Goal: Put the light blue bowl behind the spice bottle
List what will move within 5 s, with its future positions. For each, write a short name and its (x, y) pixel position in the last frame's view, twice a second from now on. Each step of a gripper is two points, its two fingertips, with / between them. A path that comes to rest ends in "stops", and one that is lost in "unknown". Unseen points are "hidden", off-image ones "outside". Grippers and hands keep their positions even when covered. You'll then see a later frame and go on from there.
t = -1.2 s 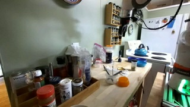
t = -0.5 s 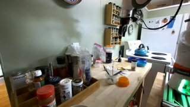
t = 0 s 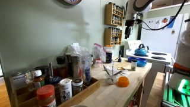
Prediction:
gripper: (127, 38)/(126, 39) (140, 44)/(138, 45) (145, 49)/(142, 51) (147, 49)/(141, 50) (150, 54)/(144, 56) (151, 55)/(145, 56) (152, 59)/(144, 58) (150, 61)/(143, 60) (149, 62)/(142, 61) (145, 63)/(142, 63) (144, 63)/(142, 63)

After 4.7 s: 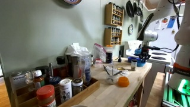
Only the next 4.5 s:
light blue bowl: (140, 63) (138, 63) (138, 63) (136, 64) (132, 63) (128, 63) (125, 63) (123, 63) stops
gripper: (145, 63)/(142, 62) (143, 63)/(142, 62) (142, 62)/(142, 62) (141, 63)/(141, 63) (138, 62)/(137, 62) (133, 62)/(133, 62) (130, 62)/(129, 62) (128, 62)/(127, 62) (127, 62)/(127, 62) (128, 63)/(125, 62)

